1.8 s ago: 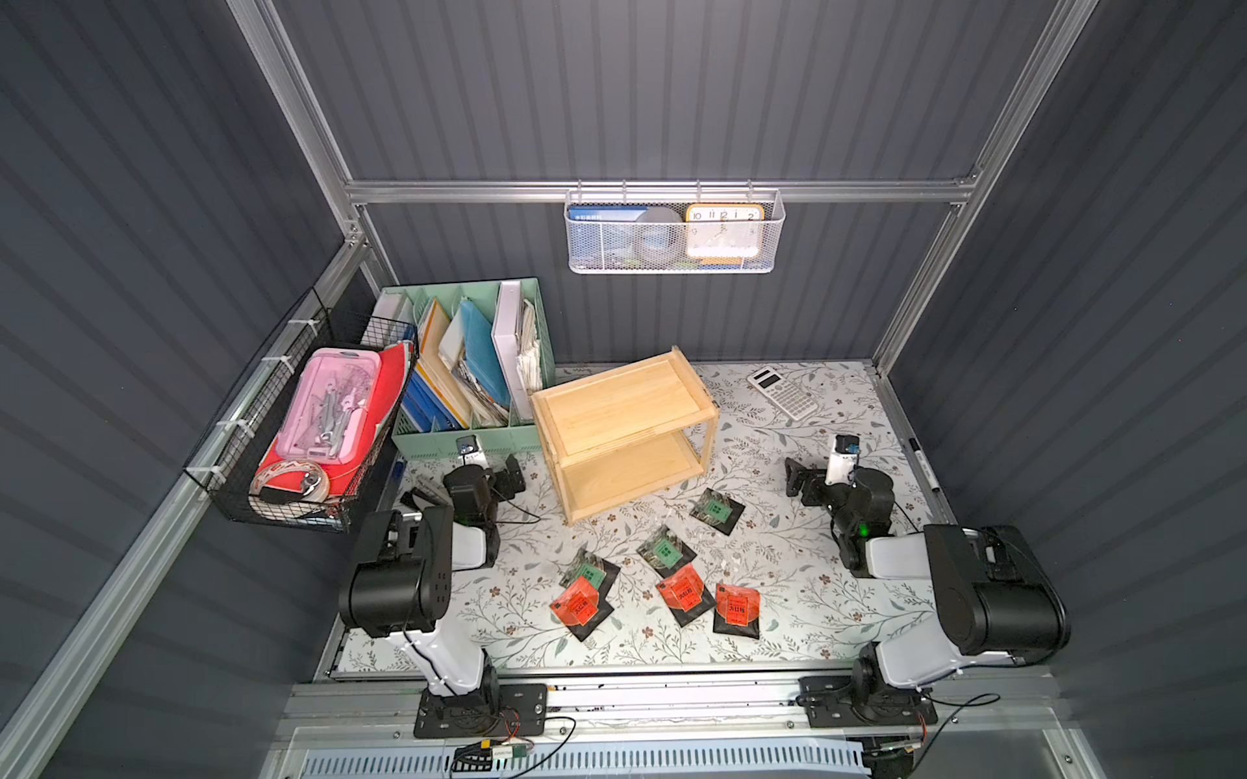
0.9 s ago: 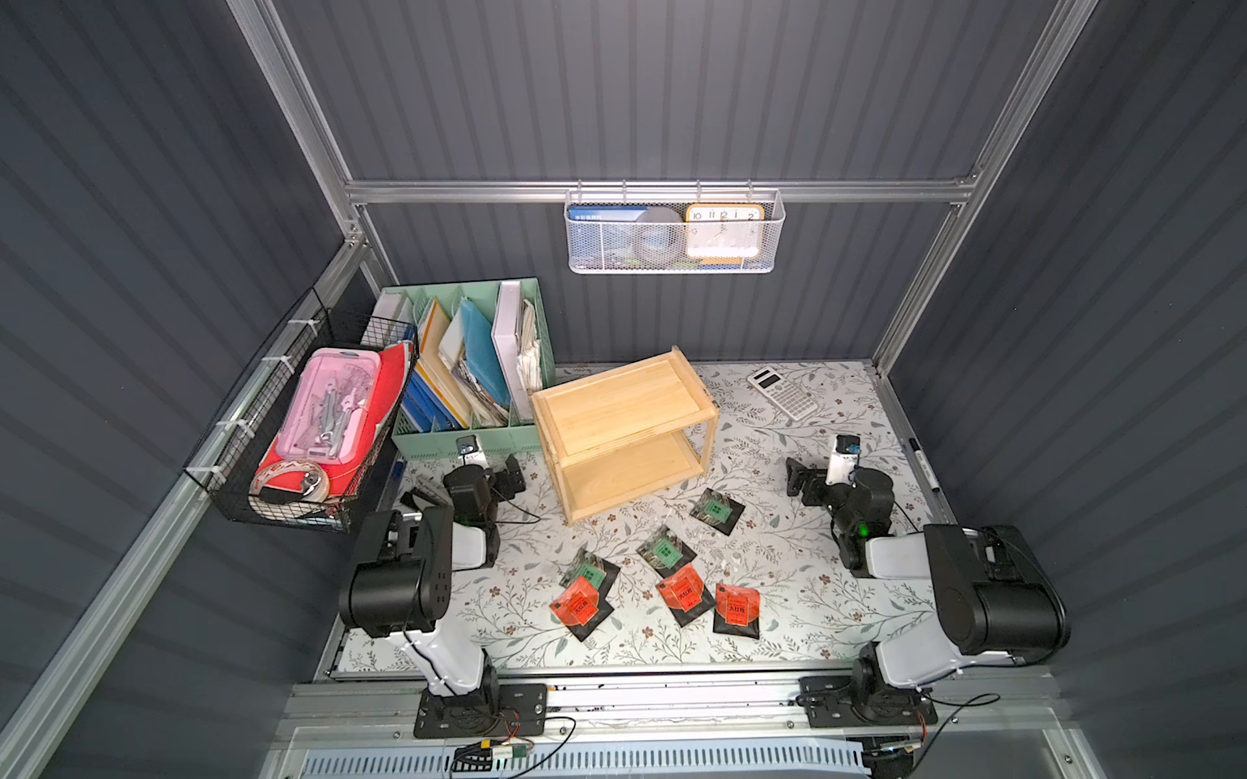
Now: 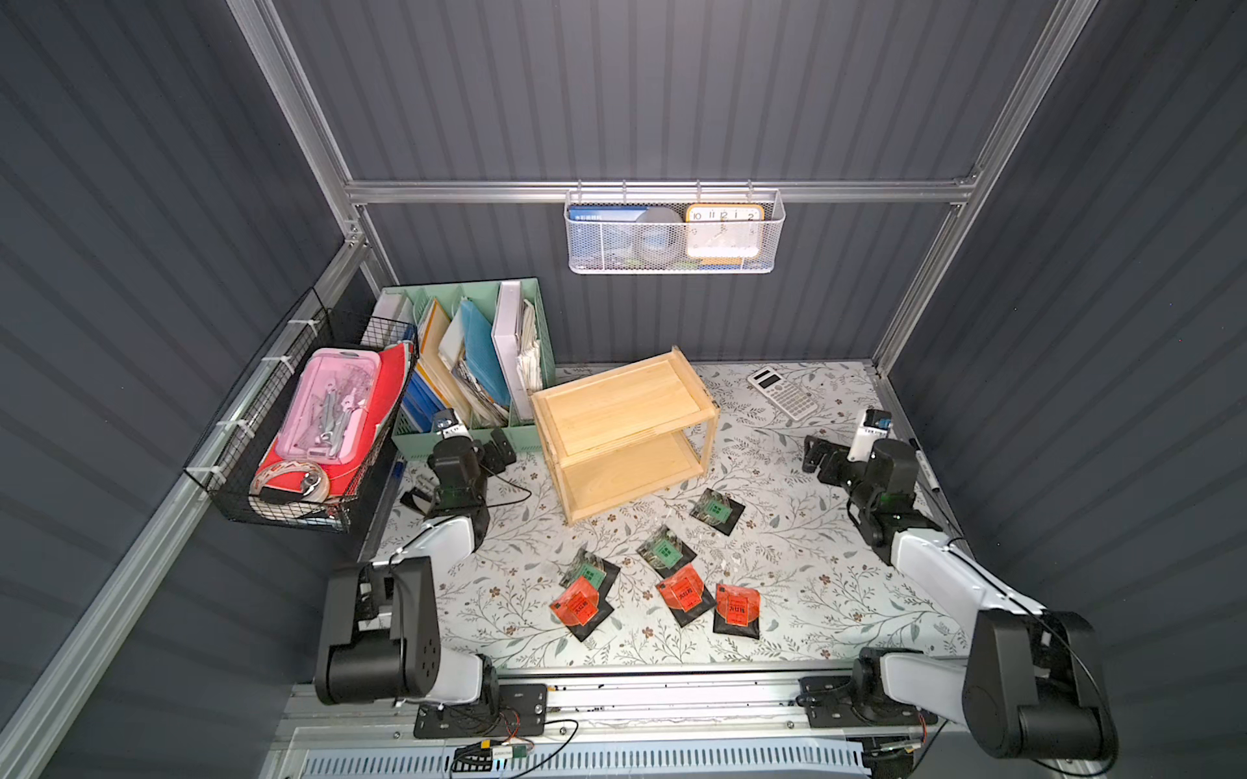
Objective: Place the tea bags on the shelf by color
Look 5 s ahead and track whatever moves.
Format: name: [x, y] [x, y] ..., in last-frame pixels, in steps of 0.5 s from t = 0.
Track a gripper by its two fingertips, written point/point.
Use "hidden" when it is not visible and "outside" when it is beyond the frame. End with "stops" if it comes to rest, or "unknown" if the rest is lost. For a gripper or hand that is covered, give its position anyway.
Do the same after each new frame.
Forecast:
robot's left gripper: [457, 446]/[501, 430] [461, 480]/[496, 446] [490, 532]/[519, 492] [513, 566]/[538, 525] [519, 602]/[542, 556] [527, 614]/[551, 568] [540, 610]/[571, 569] [553, 604]/[581, 568] stops
robot's right gripper: [806, 440]/[849, 448] [775, 481]/[812, 498] [714, 531]/[753, 542] [692, 555]/[728, 564] [664, 585]/[697, 589] [642, 588]/[673, 592] [632, 586]/[660, 589] [629, 587]/[653, 590] [627, 584]/[649, 588] [621, 592]/[641, 598] [612, 603]/[630, 609]

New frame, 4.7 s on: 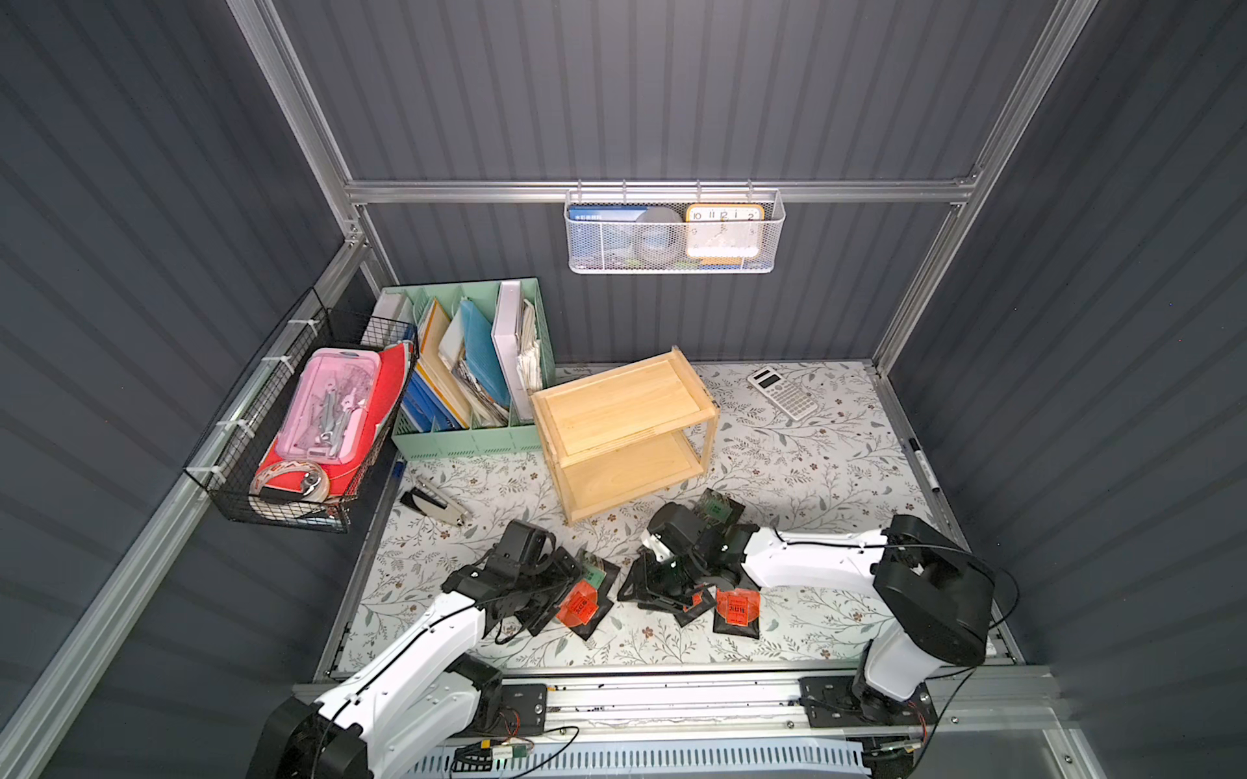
red tea bag: [581, 608] [581, 608] [583, 607] [585, 605] [586, 602] [590, 598] [608, 590] [612, 563] [604, 547] [610, 529] [605, 511]
robot's left gripper: [556, 609]/[585, 572] [557, 611]/[586, 574] [559, 609]/[588, 571] [561, 607]/[590, 570] [562, 606]/[591, 569] [555, 608]/[587, 568] [543, 588]/[575, 547] [529, 574]/[564, 534] [521, 572]/[558, 535] stops
robot's right gripper: [619, 599]/[638, 604] [611, 603]/[628, 609] [604, 602]/[620, 608] [599, 599]/[611, 603] [605, 600]/[609, 601] [611, 597]/[611, 597] [626, 589]/[626, 590] [630, 567]/[631, 567] [622, 555]/[622, 555] [624, 536]/[625, 537] [620, 518]/[620, 518]

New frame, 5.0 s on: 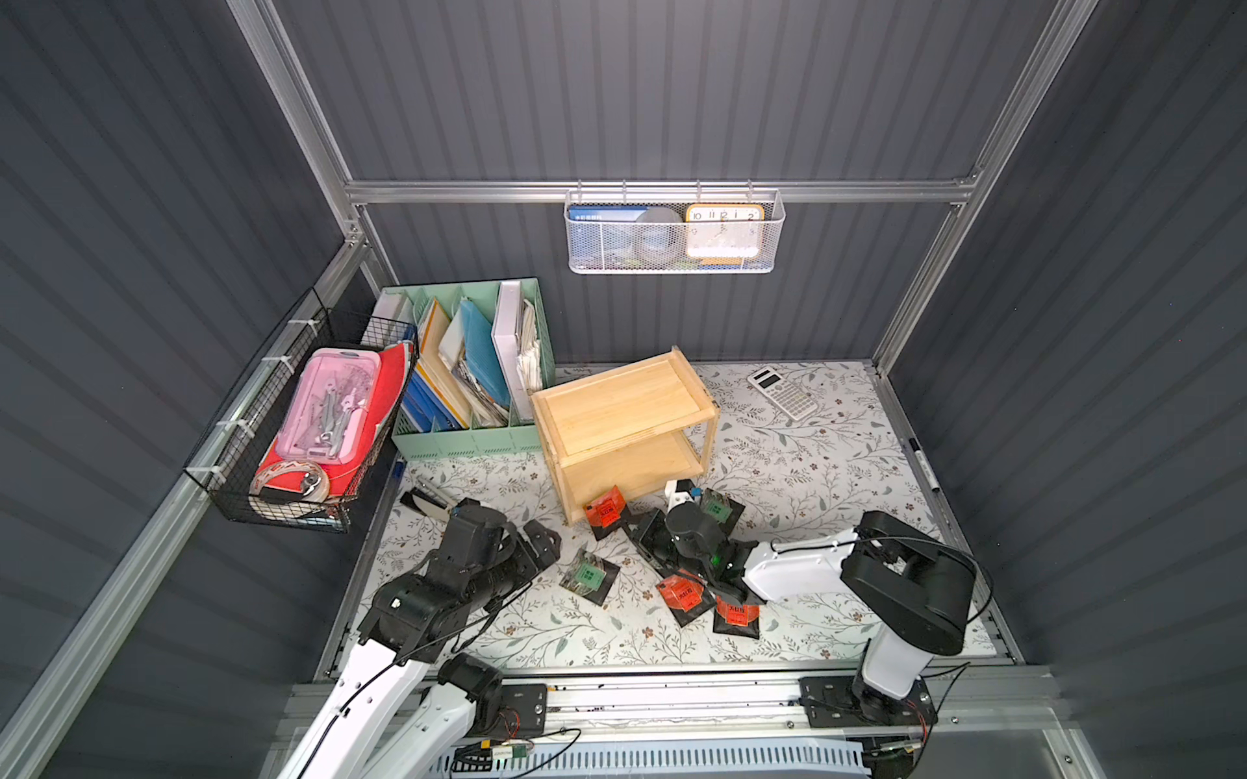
red tea bag: [606, 512] [588, 488] stops
robot's left gripper: [516, 570]/[556, 536] [512, 573]/[554, 540] [511, 572]/[554, 541] [511, 569]/[555, 540] [511, 569]/[556, 540] [510, 569]/[556, 540] [511, 569]/[556, 540] [510, 568]/[556, 540] [515, 562]/[558, 533] [521, 553]/[563, 520] [511, 533]/[546, 495]
robot's right gripper: [621, 521]/[621, 521] [599, 495]/[599, 495] [595, 493]/[595, 493] [595, 493]/[595, 493] [600, 500]/[600, 500] [595, 496]/[595, 496] [596, 495]/[601, 502] [599, 494]/[606, 502] [619, 500]/[627, 509] [654, 510]/[667, 517] [713, 526]/[729, 533]

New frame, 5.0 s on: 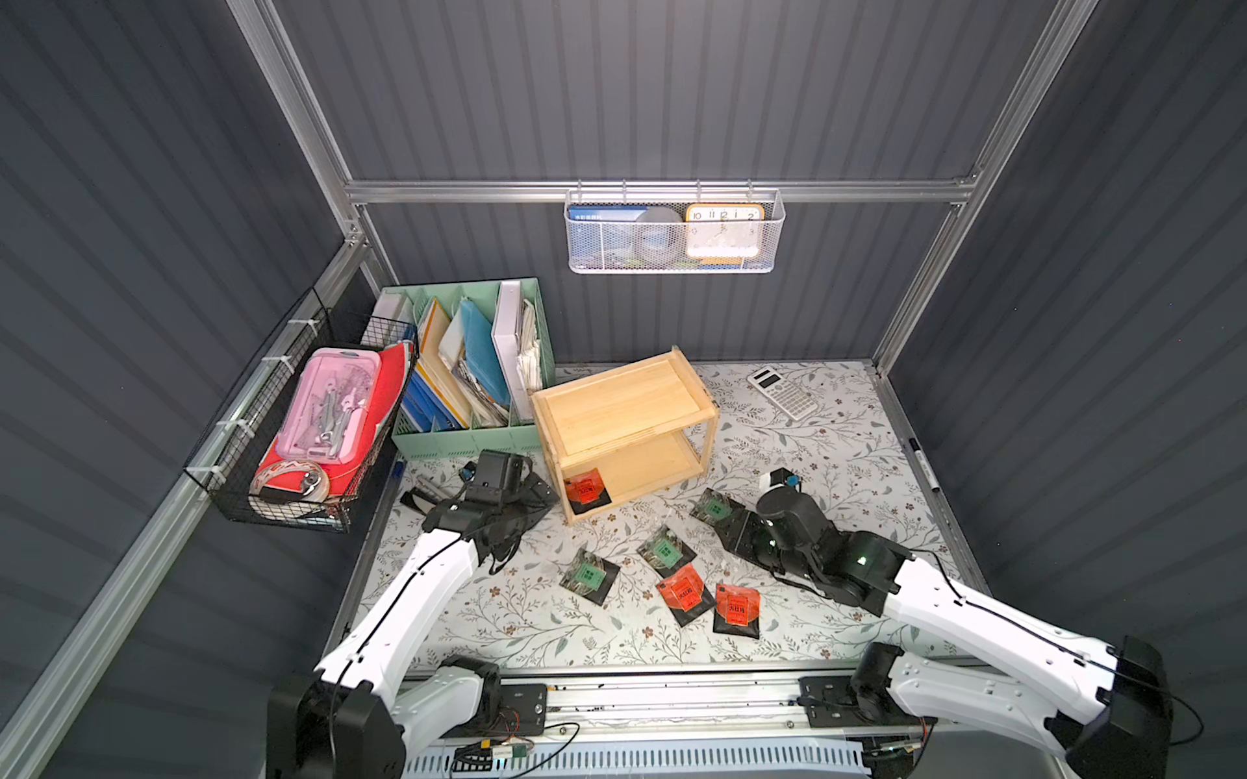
red tea bag: [586, 491] [586, 491] [600, 489] [620, 493] stops
robot's left gripper: [513, 532]/[548, 494] [520, 516]/[554, 480] [535, 504]/[568, 470] [562, 505]/[597, 475] [553, 517]/[587, 484] [568, 553]/[601, 522] [604, 568]/[640, 540] [623, 574]/[661, 547] [640, 572]/[678, 547] [659, 570]/[696, 546] [665, 575]/[702, 552]
robot's right gripper: [715, 525]/[732, 533] [739, 526]/[757, 534] [740, 525]/[759, 533] [747, 533]/[765, 542] [726, 553]/[742, 561] [703, 576]/[718, 583] [704, 589]/[719, 596] [698, 592]/[713, 598] [696, 577]/[712, 584] [723, 595]/[737, 606] [724, 595]/[737, 607]

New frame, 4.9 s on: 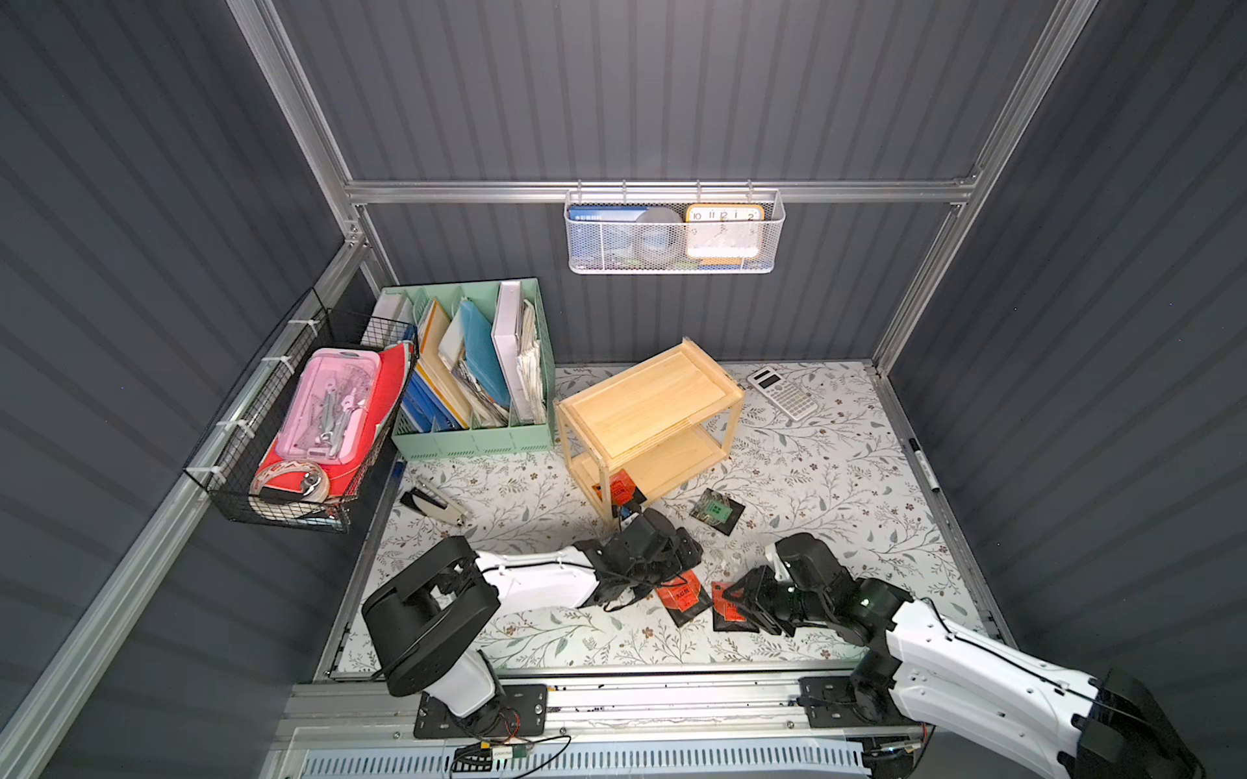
red tea bag: [682, 594] [687, 603] [689, 607] [688, 608] [689, 608] [690, 609] [690, 608] [691, 606] [692, 606] [692, 606] [705, 584]
robot's right gripper: [724, 595]/[737, 607] [721, 597]/[734, 610] [714, 601]/[728, 613] [710, 601]/[723, 613] [708, 600]/[721, 612] [706, 600]/[719, 612] [706, 599]/[714, 608] [716, 600]/[716, 601] [713, 598]/[718, 603] [712, 601]/[712, 601] [722, 581]/[722, 581]

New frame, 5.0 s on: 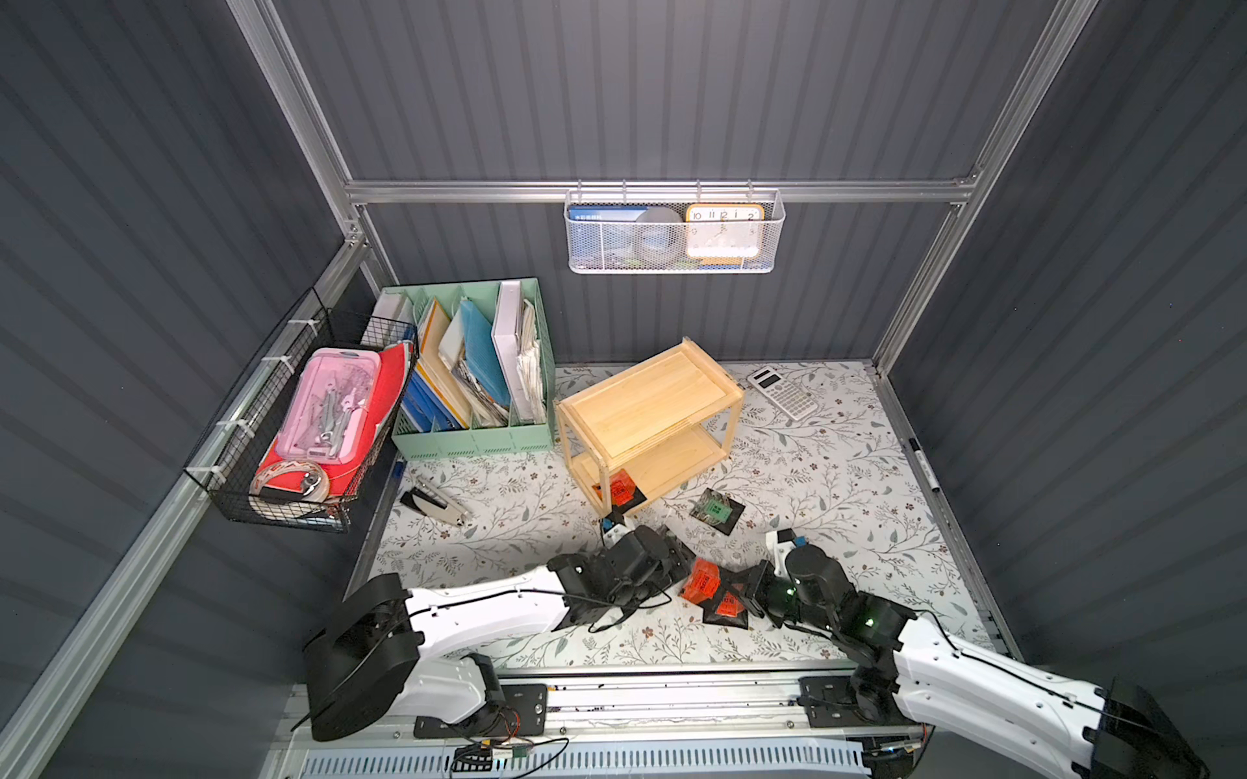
red tea bag: [705, 584] [695, 553] [684, 521] [672, 499] [661, 473] [655, 462] stops
robot's left gripper: [651, 586]/[690, 559] [613, 582]/[650, 552] [575, 583]/[612, 550] [548, 574]/[587, 540] [536, 543]/[578, 512] [536, 528]/[578, 500] [532, 525]/[572, 498] stops
robot's right gripper: [722, 581]/[722, 581] [723, 553]/[723, 553] [706, 520]/[707, 520] [690, 497]/[690, 497] [677, 473]/[677, 474] [670, 463]/[670, 463] [669, 465]/[669, 465] [669, 473]/[669, 474] stops

